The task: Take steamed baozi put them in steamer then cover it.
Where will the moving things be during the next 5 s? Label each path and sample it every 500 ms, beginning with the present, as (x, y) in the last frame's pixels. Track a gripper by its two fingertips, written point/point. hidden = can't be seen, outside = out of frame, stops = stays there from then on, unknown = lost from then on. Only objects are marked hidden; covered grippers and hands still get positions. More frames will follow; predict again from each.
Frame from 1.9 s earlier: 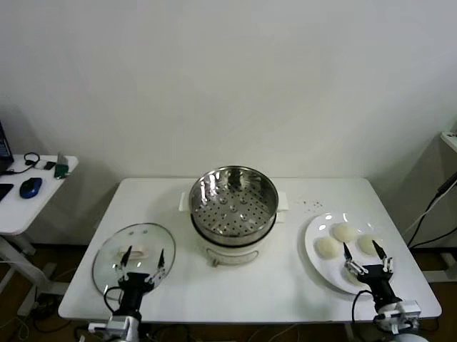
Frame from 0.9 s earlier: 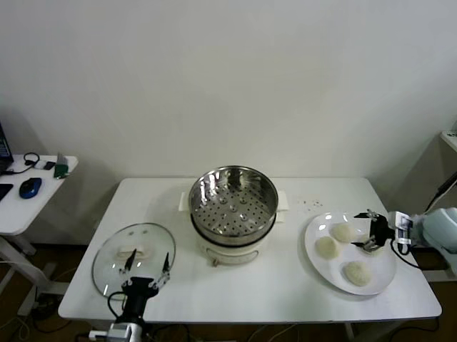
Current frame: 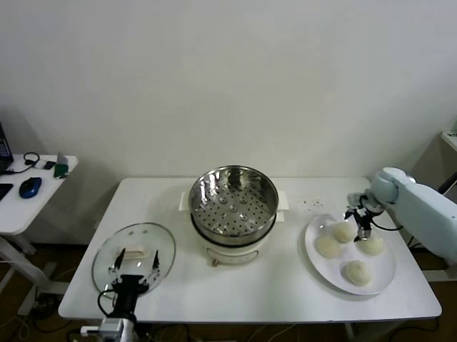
white baozi: (344, 232) (344, 232) (343, 232) (343, 222) (319, 178) (277, 164) (236, 175) (232, 188) (231, 192) stops
robot's right gripper: (346, 219)/(354, 242) (342, 221)/(352, 243) (341, 224)/(350, 242) (340, 212)/(349, 229) (316, 167)/(331, 182) (258, 152)/(277, 163) (226, 174)/(247, 179) (223, 189)/(243, 191) (223, 188)/(247, 190) (230, 169)/(255, 175) (286, 158)/(302, 180)

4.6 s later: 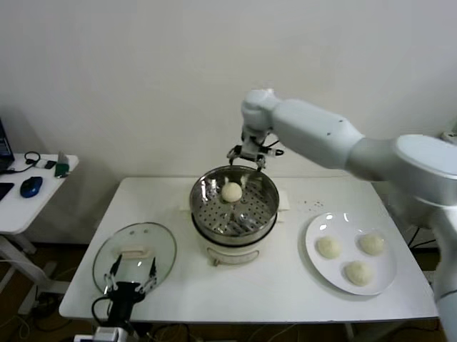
white baozi: (328, 247) (328, 247) (328, 247) (328, 247) (327, 247) (327, 243) (321, 217) (285, 169) (234, 174) (211, 199) (211, 204)
robot's left gripper: (121, 255)/(154, 258) (121, 253)/(154, 256) (121, 253)/(153, 256) (121, 254)/(154, 257) (122, 253)/(155, 256) (124, 254)/(156, 258) (129, 253)/(161, 258) (140, 253)/(173, 259) (139, 252)/(171, 259) (133, 251)/(165, 258) (130, 253)/(163, 260)
robot's right gripper: (237, 163)/(261, 172) (300, 165)/(313, 189) (332, 215)/(340, 240) (331, 233)/(338, 257) (326, 236)/(332, 259) (327, 237)/(331, 256) (324, 206)/(327, 224) (282, 161)/(283, 180) (235, 169)/(236, 188) (213, 192)/(214, 212) (212, 203)/(214, 222)

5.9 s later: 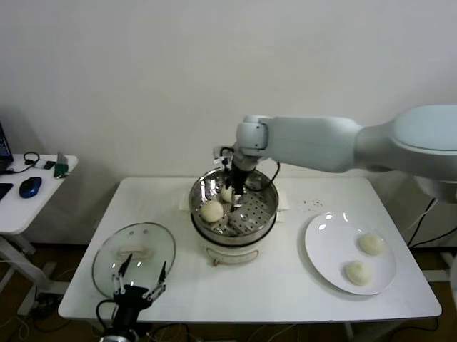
white baozi: (358, 273) (358, 273) (358, 273) (357, 271) (354, 265) (352, 260) (328, 249) (290, 235) (253, 221) (238, 218) (237, 222)
robot's right gripper: (232, 188)/(236, 211) (293, 198)/(302, 224) (336, 234)/(347, 261) (354, 256)/(366, 284) (355, 261)/(365, 287) (351, 260)/(360, 281) (326, 210)/(341, 227) (274, 182)/(296, 192) (236, 203)/(258, 204) (225, 224)/(248, 222) (224, 225)/(251, 222)

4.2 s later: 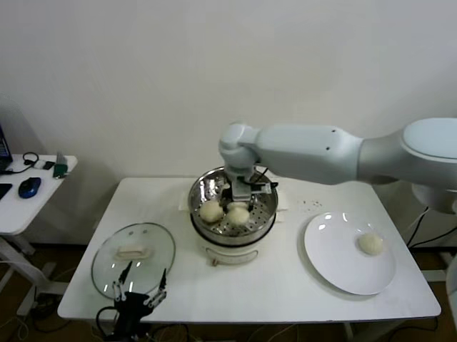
white baozi: (238, 215) (237, 219) (237, 223) stops
white baozi: (371, 244) (371, 244) (371, 244) (371, 244) (371, 244) (371, 244) (371, 244) (370, 243) (365, 236) (342, 203) (295, 169)
robot's left gripper: (132, 262)/(165, 269) (130, 263)/(162, 269) (131, 262)/(163, 268) (132, 259)/(165, 265) (133, 256)/(166, 263) (133, 256)/(165, 262) (134, 254)/(167, 260) (134, 254)/(167, 261) (135, 254)/(167, 261) (141, 255)/(173, 263) (150, 255)/(182, 265)
robot's right gripper: (228, 214)/(250, 213) (226, 227)/(249, 225) (224, 218)/(252, 216) (254, 180)/(279, 193) (317, 182)/(327, 207) (360, 214)/(367, 239) (371, 228)/(380, 252) (368, 232)/(377, 255) (368, 234)/(375, 251) (341, 193)/(344, 210) (288, 157)/(289, 174)

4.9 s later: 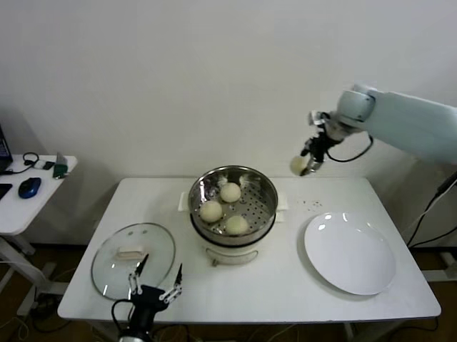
white baozi: (300, 166) (276, 182) (251, 197) (252, 201) (252, 204) stops
robot's left gripper: (148, 255)/(180, 264) (152, 253)/(184, 263) (153, 252)/(185, 262) (152, 250)/(183, 260) (148, 250)/(180, 259) (142, 245)/(174, 254) (138, 242)/(171, 251) (130, 238)/(162, 249) (127, 241)/(146, 260) (133, 243)/(137, 262) (131, 234)/(134, 252)
robot's right gripper: (300, 159)/(301, 176) (260, 165)/(262, 183) (255, 190)/(257, 208) (254, 194)/(256, 215) (254, 185)/(257, 208) (260, 155)/(261, 179) (280, 140)/(269, 164) (317, 145)/(295, 163) (343, 186)/(316, 197) (354, 216)/(326, 225) (360, 225)/(331, 234)

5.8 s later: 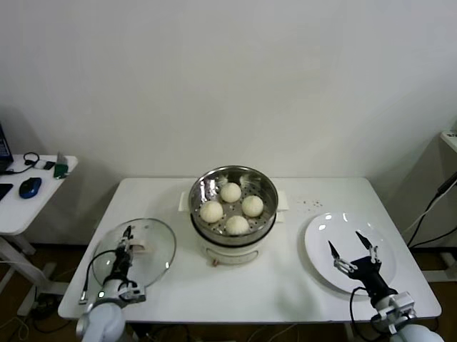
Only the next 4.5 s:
glass lid with white handle: (134, 255) (132, 251) (119, 240) (122, 222) (152, 205) (199, 198) (227, 199) (235, 200) stops
robot's left gripper: (131, 227)/(133, 237) (132, 230)/(133, 232) (116, 219)/(116, 220) (102, 192)/(103, 194) (145, 177)/(146, 179) (199, 166)/(199, 168) (226, 169)/(226, 171) (234, 171)/(234, 173) stops
robot's right gripper: (357, 231)/(329, 240) (357, 231)/(329, 240) (359, 228)/(331, 237) (352, 216)/(326, 226) (344, 209)/(319, 219) (353, 211)/(327, 221) (366, 218)/(339, 227) (370, 220)/(342, 229) stops

